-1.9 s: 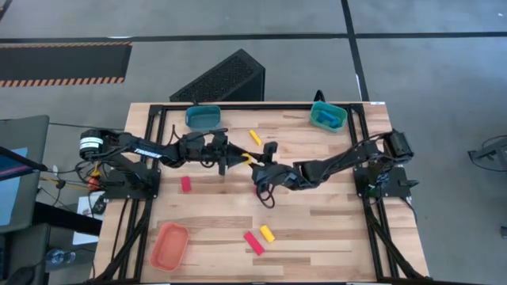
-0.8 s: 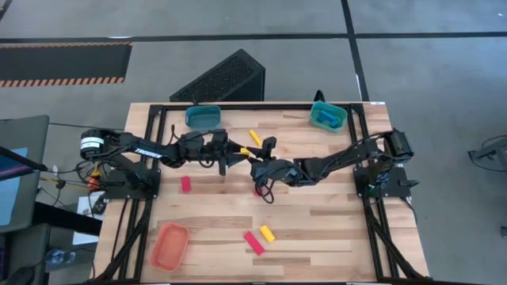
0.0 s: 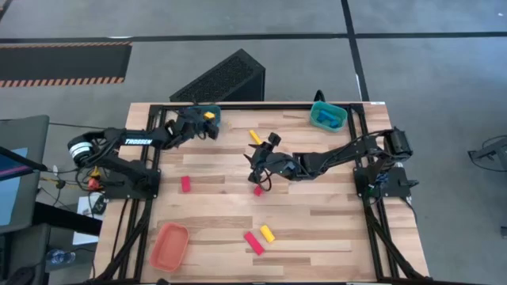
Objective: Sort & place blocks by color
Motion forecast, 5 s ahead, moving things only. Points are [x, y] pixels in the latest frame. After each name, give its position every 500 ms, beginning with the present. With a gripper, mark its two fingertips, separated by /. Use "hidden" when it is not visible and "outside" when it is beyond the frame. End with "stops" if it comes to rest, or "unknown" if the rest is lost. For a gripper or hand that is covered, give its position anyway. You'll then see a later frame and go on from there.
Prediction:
yellow cube: [209, 116] [200, 111] [202, 112] [204, 113] hidden [203, 118] stops
long yellow block: [255, 137] [255, 137] [255, 137] [255, 137] [255, 137] hidden hidden [232, 165] [230, 164] [228, 166] [230, 150]
robot's left gripper: [209, 116]/[213, 118] [198, 112]/[202, 113] [198, 110]/[203, 112] [202, 109]/[210, 113] [209, 104]/[217, 112] [207, 115]/[214, 123] [213, 122]/[219, 130] [224, 150]/[222, 161] [227, 158]/[224, 169] [227, 161]/[225, 168] [228, 153]/[227, 156]
robot's right gripper: [244, 153]/[249, 144] [244, 153]/[249, 146] [249, 152]/[252, 147] [254, 138]/[260, 133] [255, 141]/[262, 135] [256, 144]/[262, 138] [256, 148]/[257, 147] [239, 167]/[240, 165] [237, 167]/[237, 165] [236, 172]/[236, 170] [238, 166]/[240, 160]

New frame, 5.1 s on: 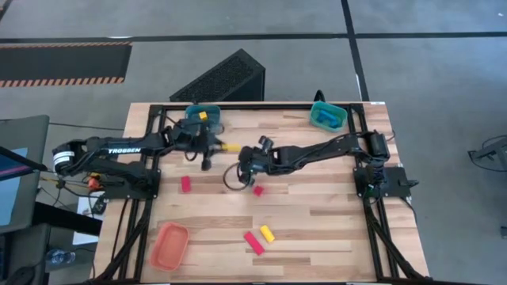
long yellow block: [231, 147] [207, 117] [201, 115] [204, 124] hidden hidden hidden [204, 124] stops
robot's left gripper: [227, 147]/[227, 149] [203, 119]/[205, 120] [197, 114]/[200, 116] [195, 115]/[199, 118] [214, 122]/[216, 126] [218, 114]/[221, 119] [236, 146]/[237, 151] [239, 177]/[238, 183] [233, 189]/[232, 196] [235, 188]/[234, 200] [237, 166]/[238, 178]
robot's right gripper: [243, 163]/[246, 157] [255, 160]/[260, 153] [254, 158]/[258, 152] [249, 158]/[254, 152] [248, 169]/[252, 164] [258, 171]/[262, 165] [257, 200]/[262, 196] [267, 222]/[271, 218] [263, 226]/[270, 219] [263, 233]/[272, 225] [275, 218]/[280, 213]

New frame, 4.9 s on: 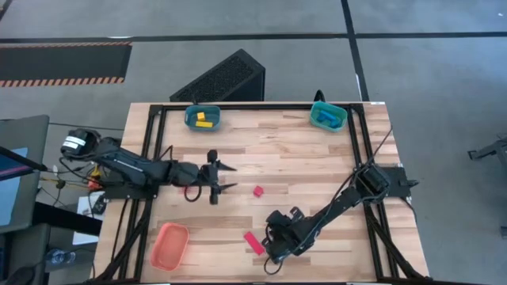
yellow cylinder block: hidden hidden hidden hidden [233, 123] [235, 124] [234, 129] [233, 129] [230, 131] [228, 128] [210, 109]
robot's left gripper: [237, 171]/[237, 183] [235, 143]/[238, 154] [222, 125]/[228, 135] [199, 105]/[207, 114] [211, 118]/[215, 129] [222, 120]/[228, 136] [228, 122]/[233, 141] [229, 121]/[235, 140] [231, 119]/[237, 138] [230, 120]/[235, 133] [203, 98]/[213, 106]
robot's right gripper: [274, 223]/[278, 219] [254, 178]/[258, 172] [238, 149]/[241, 144] [217, 124]/[221, 120] [223, 114]/[226, 111] [228, 124]/[228, 122] [228, 123]/[229, 121] [227, 123]/[228, 122] [223, 126]/[225, 124] [223, 127]/[225, 124] [234, 123]/[239, 118]

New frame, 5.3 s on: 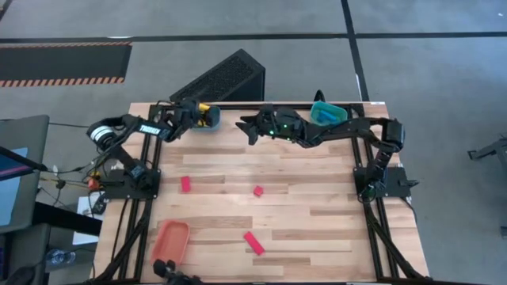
yellow cylinder block: [203, 107] hidden [211, 117] stops
red cube: [258, 191] [258, 191] hidden hidden hidden hidden hidden hidden hidden [250, 192] [244, 196]
robot's left gripper: [199, 104]/[211, 109] [206, 101]/[217, 109] [213, 109]/[222, 124] [219, 129]/[223, 147] [221, 145]/[224, 163] [217, 141]/[223, 158] [217, 140]/[223, 158] [217, 140]/[223, 158] [217, 140]/[223, 158] [214, 142]/[220, 159] [220, 172]/[220, 190]
robot's right gripper: [236, 123]/[240, 118] [243, 130]/[249, 126] [243, 178]/[245, 170] [244, 204]/[245, 197] [253, 190]/[256, 185] [254, 199]/[260, 188] [255, 206]/[260, 194] [255, 204]/[260, 193] [260, 199]/[266, 191] [256, 197]/[258, 191] [230, 194]/[229, 189]

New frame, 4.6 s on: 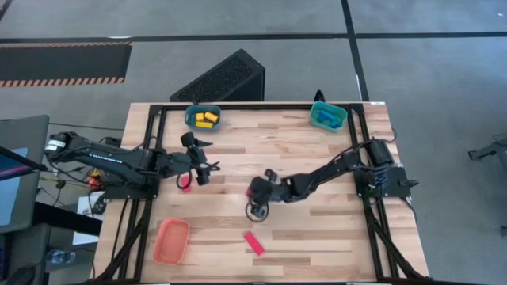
red cube: [250, 192] [242, 197] [234, 202] [233, 207] [229, 203] [209, 184] hidden hidden hidden [181, 236] [181, 236]
robot's left gripper: [212, 144]/[219, 161] [221, 176]/[219, 195] [232, 191]/[228, 208] [239, 197]/[235, 211] [238, 200]/[237, 206] [218, 179]/[218, 185] [181, 226]/[181, 230] [184, 231]/[185, 239] [181, 236]/[181, 244] [186, 196]/[189, 201] [179, 179]/[190, 184]
robot's right gripper: [249, 196]/[252, 190] [230, 195]/[229, 189] [231, 204]/[229, 199] [233, 210]/[231, 204] [229, 204]/[229, 197] [228, 192]/[229, 183] [229, 179]/[230, 170] [228, 174]/[230, 166] [226, 175]/[227, 166] [226, 173]/[228, 165] [227, 169]/[229, 161]

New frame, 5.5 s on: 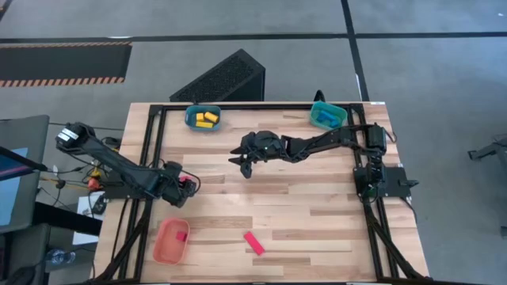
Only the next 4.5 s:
red rectangular block: [185, 184] [184, 183] [189, 183] [199, 192] [194, 207] [184, 224] [176, 238] [173, 240] [170, 240] [167, 241]
robot's left gripper: [178, 179]/[190, 183] [179, 180]/[188, 183] [184, 181]/[188, 183] [201, 187]/[204, 191] [196, 211]/[197, 217] [186, 226]/[187, 231] [178, 235]/[178, 240] [166, 237]/[169, 246] [161, 237]/[165, 248] [161, 234]/[163, 247]
robot's right gripper: [228, 161]/[230, 153] [228, 159]/[230, 152] [228, 159]/[230, 152] [228, 157]/[230, 150] [227, 161]/[230, 153] [227, 161]/[230, 153] [228, 162]/[230, 154] [228, 164]/[230, 156] [226, 177]/[227, 169] [233, 190]/[232, 183]

